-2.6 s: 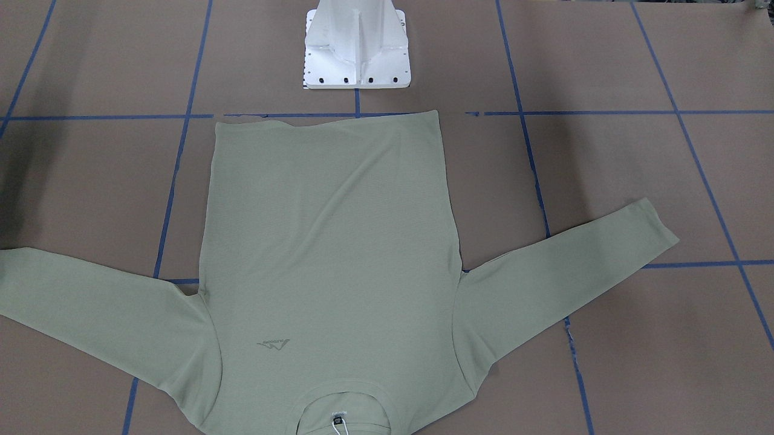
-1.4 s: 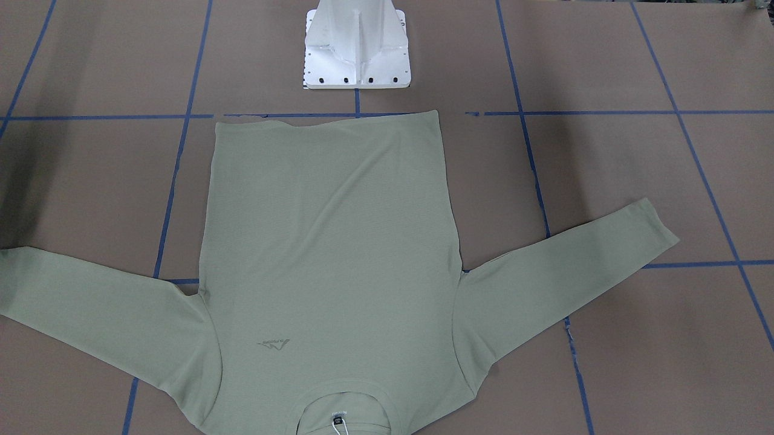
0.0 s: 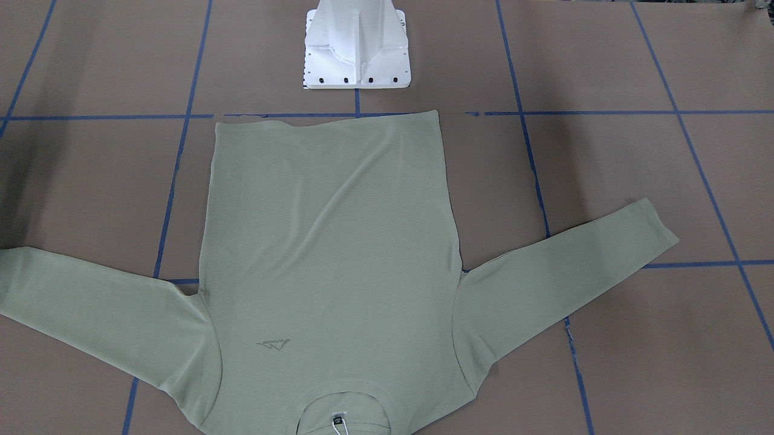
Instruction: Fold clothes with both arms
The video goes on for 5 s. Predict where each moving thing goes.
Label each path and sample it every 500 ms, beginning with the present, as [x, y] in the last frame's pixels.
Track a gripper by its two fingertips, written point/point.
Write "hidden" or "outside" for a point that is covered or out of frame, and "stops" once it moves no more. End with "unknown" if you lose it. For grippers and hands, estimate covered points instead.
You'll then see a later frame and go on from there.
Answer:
sage green long-sleeve shirt: [323, 288] [323, 288] [323, 288] [323, 288] [323, 288] [323, 288] [323, 289] [324, 290] [334, 289] [349, 287] [359, 286]
robot's right gripper: outside outside outside outside outside outside outside outside [43, 292]/[40, 293] [175, 284]/[173, 285] [313, 272]/[310, 273]

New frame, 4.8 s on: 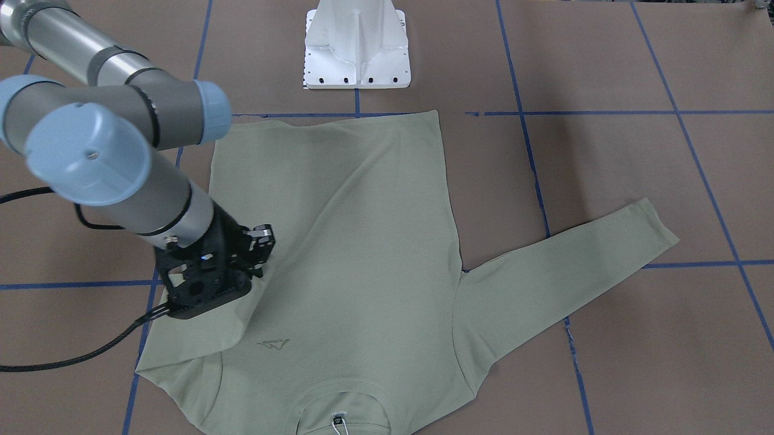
robot's left gripper: outside outside outside outside outside outside outside/[759, 195] [717, 198]/[682, 202] [683, 200]/[649, 205] [685, 206]/[651, 214] [678, 211]/[644, 219]
robot's right gripper: [256, 273]/[253, 274] [361, 266]/[359, 267] [394, 246]/[392, 247] [440, 220]/[421, 230] [463, 206]/[421, 225] [440, 229]/[394, 243] [361, 242]/[309, 251] [256, 233]/[201, 245] [228, 220]/[174, 234] [230, 212]/[176, 226] [230, 211]/[176, 225]

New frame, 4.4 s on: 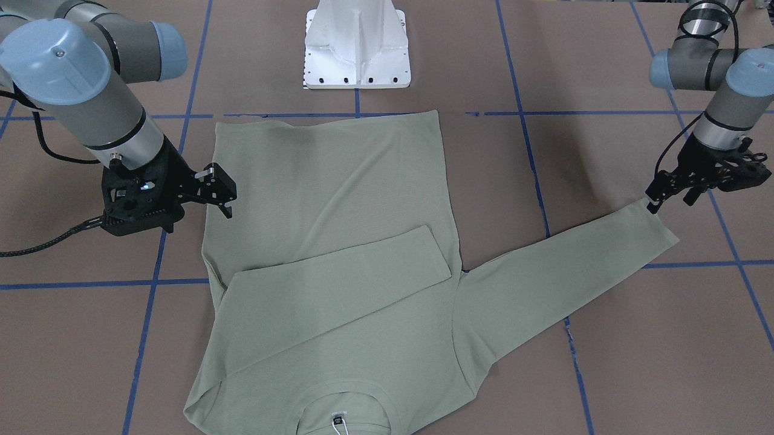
robot's left gripper: [685, 205]/[651, 212] [680, 211]/[646, 219] [674, 211]/[641, 219] [674, 210]/[641, 219] [672, 211]/[641, 219] [666, 212]/[640, 219] [658, 214]/[642, 219] [651, 216]/[643, 218] [643, 216]/[642, 216] [614, 231]/[614, 231] [560, 260]/[559, 261]
robot's right gripper: [229, 214]/[175, 228] [230, 211]/[176, 225] [232, 210]/[179, 225] [237, 208]/[185, 222] [238, 208]/[186, 222] [238, 207]/[186, 222] [238, 207]/[186, 221] [238, 207]/[186, 221] [233, 206]/[181, 220] [216, 207]/[163, 220] [179, 218]/[125, 228]

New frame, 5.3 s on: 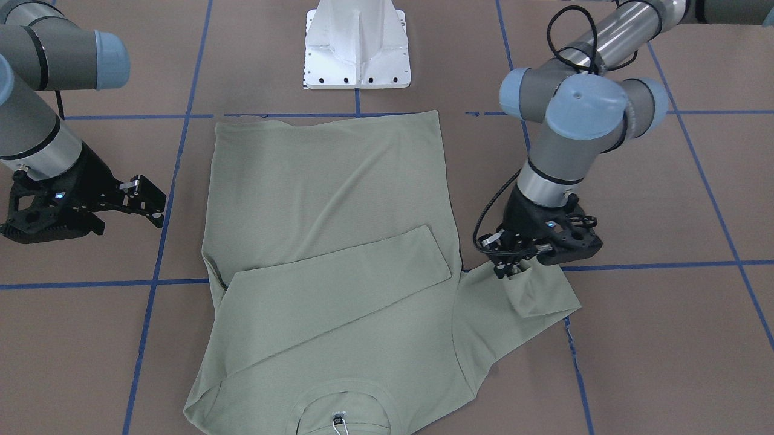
robot's left gripper: [506, 273]/[506, 273] [371, 284]/[370, 284] [247, 233]/[246, 233] [227, 230]/[223, 230] [225, 216]/[180, 212] [316, 224]/[268, 218] [418, 189]/[374, 176] [462, 181]/[421, 168] [484, 171]/[444, 159] [488, 163]/[448, 150] [488, 163]/[448, 150]
robot's right gripper: [162, 223]/[107, 230] [108, 216]/[54, 224] [62, 210]/[8, 218] [59, 209]/[5, 217] [64, 206]/[11, 215] [70, 205]/[18, 215] [81, 195]/[29, 205] [98, 179]/[47, 185] [158, 149]/[116, 155] [216, 130]/[177, 134] [244, 133]/[204, 135]

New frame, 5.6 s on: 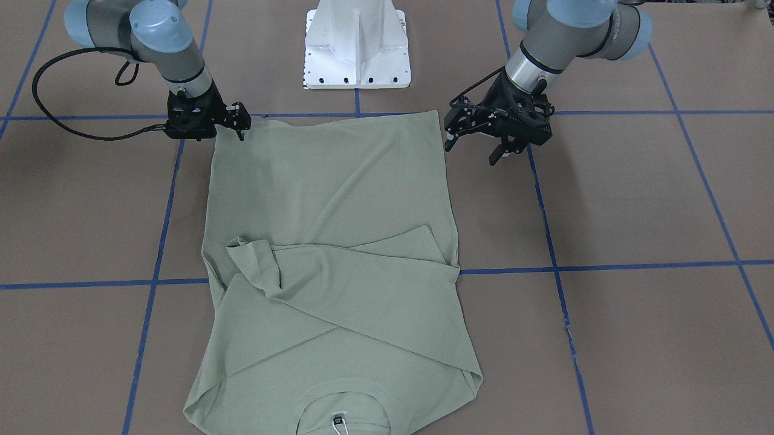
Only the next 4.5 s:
robot's left gripper: [488, 163]/[448, 150] [488, 163]/[448, 149] [488, 161]/[447, 148] [487, 159]/[447, 145] [488, 159]/[447, 145] [492, 155]/[452, 144] [450, 121]/[414, 118] [439, 115]/[404, 117] [448, 122]/[414, 126] [447, 124]/[422, 128]
robot's right gripper: [241, 140]/[202, 141] [240, 137]/[203, 137] [237, 135]/[204, 136] [230, 135]/[210, 136] [223, 133]/[222, 133] [229, 125]/[228, 125] [229, 122]/[228, 122] [232, 120]/[231, 120] stops

